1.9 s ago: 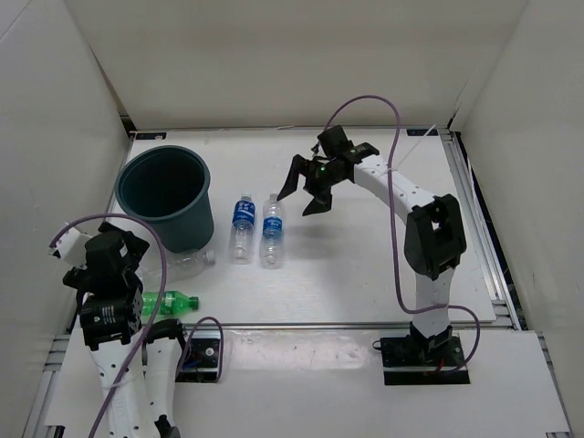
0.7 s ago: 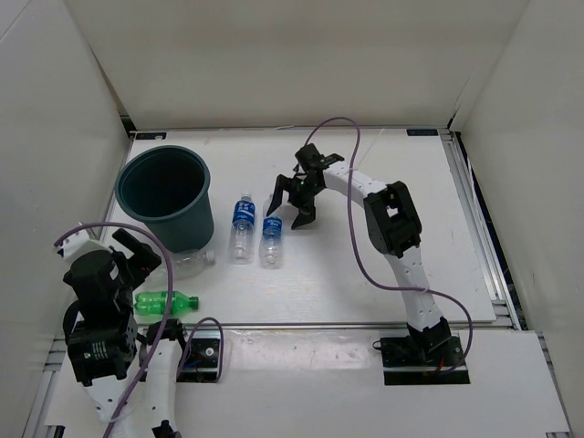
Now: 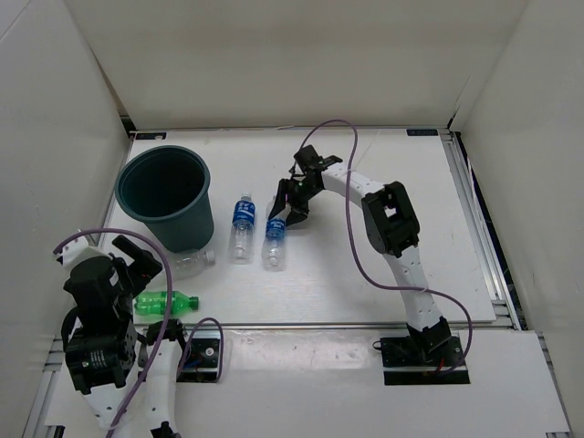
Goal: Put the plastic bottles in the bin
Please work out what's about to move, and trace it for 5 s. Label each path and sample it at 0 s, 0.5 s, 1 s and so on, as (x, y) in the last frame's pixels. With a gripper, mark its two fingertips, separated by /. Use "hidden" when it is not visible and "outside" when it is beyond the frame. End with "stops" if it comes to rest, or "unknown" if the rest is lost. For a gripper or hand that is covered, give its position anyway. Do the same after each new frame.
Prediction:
clear bottle with blue label: (276, 233) (287, 227) (243, 156) (195, 140) (185, 150) (192, 145) (160, 196) (161, 206) stops
robot's left gripper: (117, 278)/(147, 253) (122, 272)/(150, 247) (118, 264)/(148, 241) (120, 259)/(153, 238) (118, 267)/(151, 245) (117, 262)/(149, 239) (111, 258)/(144, 235) (112, 261)/(146, 238) (118, 262)/(151, 240) (117, 258)/(150, 236) (117, 265)/(150, 243)
robot's right gripper: (271, 219)/(284, 226) (282, 215)/(295, 221) (262, 129)/(274, 137) (170, 154)/(183, 151) (179, 146)/(196, 140) (188, 140)/(208, 134) (190, 137)/(212, 130) (199, 135)/(228, 130) (252, 135)/(276, 145) (242, 205)/(265, 216) (240, 215)/(256, 225)

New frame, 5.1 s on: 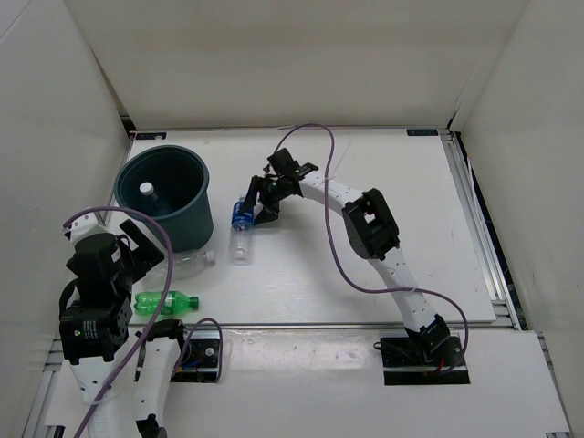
clear bottle with blue label: (242, 230) (251, 203) (233, 138) (195, 151) (179, 183) (177, 201) stops
green plastic bottle: (166, 303) (166, 303) (166, 303) (166, 303) (166, 303) (166, 303) (166, 303) (168, 305) (169, 308) (132, 250) (127, 169)
robot's left gripper: (117, 266)/(150, 244) (118, 265)/(150, 243) (118, 264)/(148, 240) (120, 265)/(152, 240) (135, 276)/(158, 247) (168, 299)/(168, 266) (171, 303)/(171, 271) (175, 314)/(173, 286) (182, 319)/(180, 296) (145, 259)/(141, 231) (133, 178)/(149, 155)
robot's right gripper: (240, 215)/(253, 224) (254, 204)/(263, 209) (238, 105)/(247, 110) (188, 143)/(198, 140) (202, 128)/(231, 120) (234, 153)/(263, 143) (280, 162)/(306, 158) (296, 166)/(321, 168) (300, 166)/(326, 169) stops

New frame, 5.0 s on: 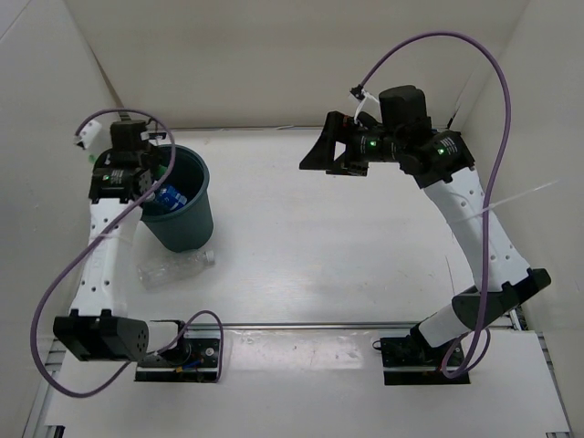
green plastic bottle: (127, 166) (178, 200) hidden hidden hidden hidden hidden hidden hidden hidden hidden
clear unlabelled bottle: (175, 267) (175, 267) (175, 267) (175, 267) (174, 265) (176, 262) (180, 260) (181, 260) (181, 261) (182, 260) (184, 254)
robot's left gripper: (133, 178)/(149, 155) (109, 200)/(122, 164) (162, 294)/(159, 262) (176, 284)/(170, 256) (168, 271)/(159, 244) (171, 273)/(165, 251) (174, 277)/(172, 269) (170, 283)/(166, 256) (177, 282)/(178, 255) (173, 273)/(170, 248) (173, 266)/(167, 246)
robot's right gripper: (301, 165)/(326, 170) (308, 165)/(333, 168) (306, 172)/(329, 174) (312, 182)/(334, 182) (313, 187)/(335, 187) (318, 181)/(340, 183) (315, 179)/(336, 182) (314, 178)/(335, 182) (311, 181)/(332, 185) stops

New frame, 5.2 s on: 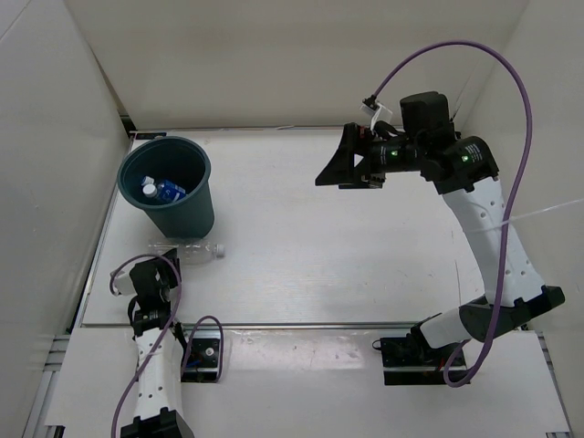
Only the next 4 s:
clear unlabelled bottle: (185, 252) (188, 256) (188, 255) (185, 255) (188, 263) (179, 251) (153, 206) (154, 173) (172, 164)
robot's left gripper: (176, 259)/(173, 250) (184, 276)/(184, 252) (177, 269)/(173, 245) (180, 266)/(173, 241) (179, 261)/(175, 245) (177, 266)/(176, 248) (135, 206)/(139, 187) (120, 151)/(133, 134) (126, 129)/(153, 109)
robot's right gripper: (316, 181)/(338, 185) (315, 177)/(336, 182) (311, 174)/(332, 179) (307, 170)/(328, 177) (306, 169)/(327, 176) (301, 164)/(322, 171) (300, 167)/(319, 175) (300, 164)/(319, 171) (303, 152)/(322, 160)

